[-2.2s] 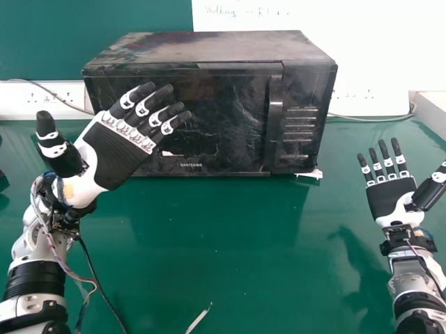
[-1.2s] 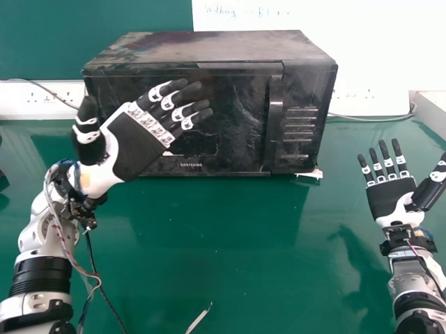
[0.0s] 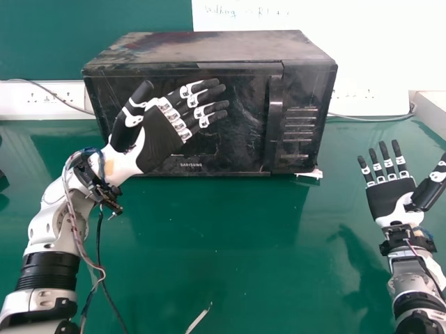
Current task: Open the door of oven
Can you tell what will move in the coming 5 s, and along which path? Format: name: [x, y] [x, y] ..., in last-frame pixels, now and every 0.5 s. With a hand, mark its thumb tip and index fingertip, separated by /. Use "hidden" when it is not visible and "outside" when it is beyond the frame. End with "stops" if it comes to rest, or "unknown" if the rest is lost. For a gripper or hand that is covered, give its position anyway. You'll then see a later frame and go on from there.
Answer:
left robot hand: [148, 82]/[217, 81] [165, 79]/[224, 83] [180, 77]/[231, 85] [189, 78]/[233, 87] [197, 81]/[237, 91] [209, 86]/[242, 98] [225, 91]/[246, 102] [244, 98]/[253, 107] [259, 103]/[261, 111] [269, 103]/[266, 112] [279, 102]/[273, 111]
right robot hand: [445, 152]/[394, 141] [445, 152]/[394, 141] [445, 152]/[392, 141] [444, 152]/[391, 140] [443, 152]/[390, 140] [442, 152]/[389, 140] [439, 151]/[389, 140] stops

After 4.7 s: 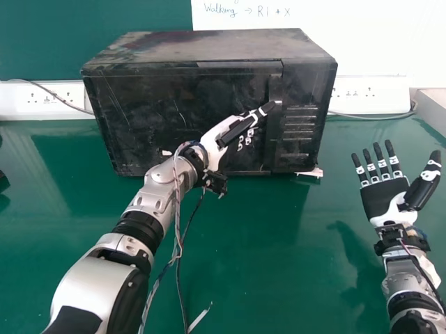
black microwave oven door: [186, 119] [186, 119] [186, 120] [187, 121] [189, 122] [190, 124] [190, 126] [189, 128] [188, 131] [186, 134] [185, 137]
left robot hand: [274, 103]/[269, 111] [281, 101]/[275, 111] [283, 99]/[278, 112] [285, 98]/[280, 113] [286, 99]/[281, 113] [282, 95]/[282, 113] [277, 94]/[282, 114] [271, 98]/[281, 117] [262, 105]/[279, 122] [249, 110]/[277, 127] [236, 115]/[275, 132]

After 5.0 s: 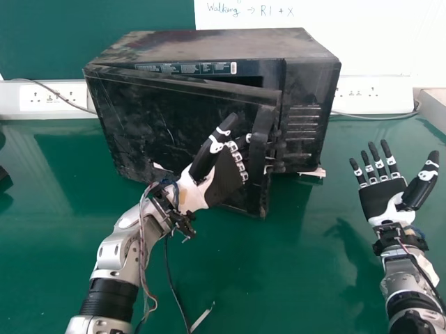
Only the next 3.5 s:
black microwave oven door: [185, 137] [182, 141] [180, 145] [177, 148] [174, 154] [177, 157] [176, 163] [167, 168]
left robot hand: [236, 115]/[275, 132] [224, 124]/[269, 141] [212, 133]/[263, 150] [205, 141]/[259, 154] [181, 152]/[248, 166] [169, 161]/[245, 174] [159, 174]/[240, 197] [135, 190]/[223, 212]

